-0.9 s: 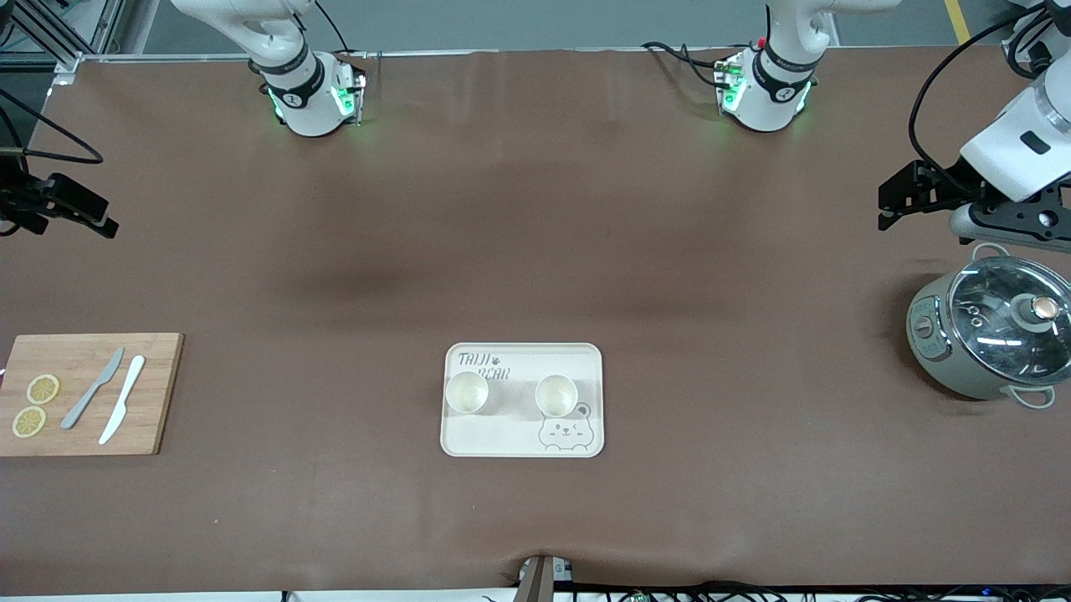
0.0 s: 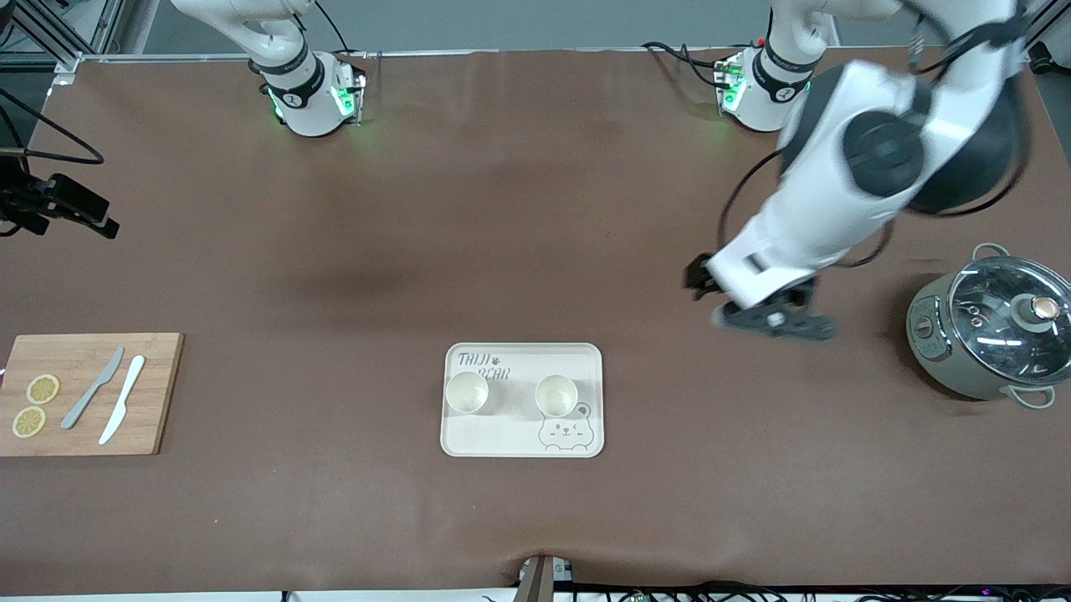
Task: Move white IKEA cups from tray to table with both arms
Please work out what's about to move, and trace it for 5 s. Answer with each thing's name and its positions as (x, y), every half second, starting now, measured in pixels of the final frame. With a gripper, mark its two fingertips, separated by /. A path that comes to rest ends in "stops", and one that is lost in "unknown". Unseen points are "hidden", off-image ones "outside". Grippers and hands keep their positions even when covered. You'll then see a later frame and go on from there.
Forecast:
white cup: (557, 396) (557, 396) (557, 396) (557, 396) (557, 396) (595, 379) (664, 348) (733, 317) stops
white cup: (467, 393) (467, 393) (467, 393) (467, 393) (467, 393) (467, 393) (467, 393) (467, 393) (467, 393) (467, 393) (417, 406)
robot's left gripper: (701, 294)/(762, 304) (606, 361)/(660, 369) (566, 393)/(613, 399) (553, 403)/(594, 407) (567, 403)/(573, 403) (611, 396)/(613, 396) (736, 368)/(738, 368) (753, 326)/(755, 327) (743, 322)/(745, 323) (737, 327)/(752, 331) (742, 330)/(789, 341)
robot's right gripper: (51, 230)/(115, 233) (66, 254)/(129, 256) (128, 304)/(184, 308) (212, 332)/(264, 341) (298, 357)/(342, 372) (368, 372)/(409, 393) (399, 383)/(436, 403) (423, 377)/(461, 396) (435, 372)/(471, 389) (452, 381)/(458, 384) (442, 395)/(444, 395)

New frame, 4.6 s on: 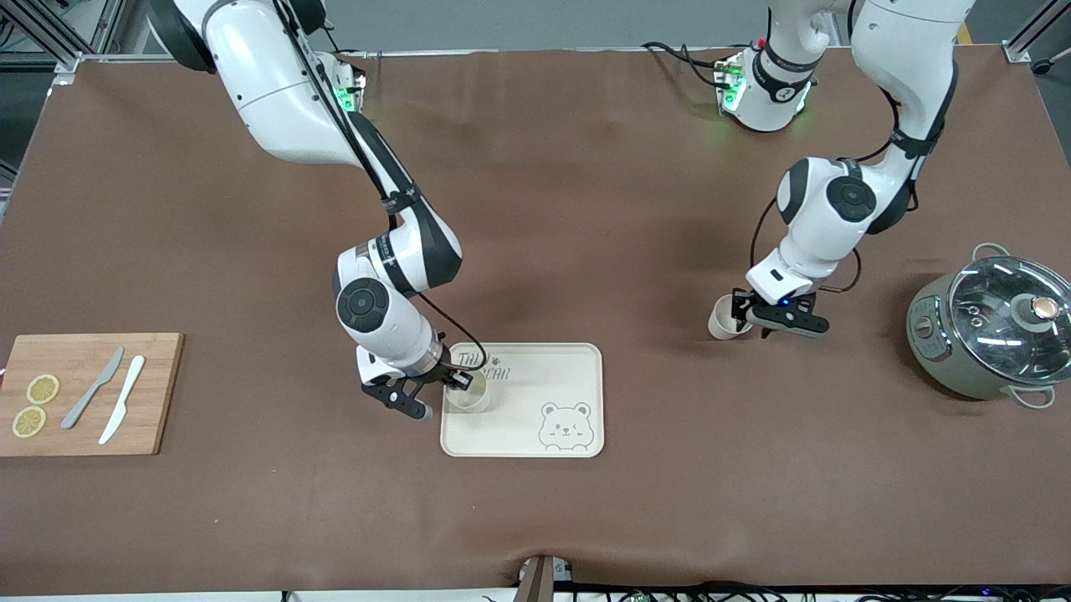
white cup: (467, 393) (404, 409) (342, 425) (279, 441) (259, 436) (240, 430) stops
robot's left gripper: (739, 330)/(761, 335) (745, 332)/(793, 343) (782, 359)/(836, 369) (819, 350)/(881, 360) (891, 276)/(961, 284) (900, 270)/(972, 278) (869, 333)/(935, 341) (822, 373)/(881, 381) (820, 327)/(885, 340) (836, 262)/(907, 274) (835, 260)/(904, 271)
robot's right gripper: (454, 383)/(456, 384) (431, 397)/(432, 397) (353, 423)/(354, 423) (258, 441)/(260, 441) (202, 436)/(204, 436) (218, 433)/(219, 432) (219, 432)/(226, 431) (178, 442)/(221, 439) (118, 431)/(172, 427) (69, 389)/(126, 393) (30, 334)/(92, 340)

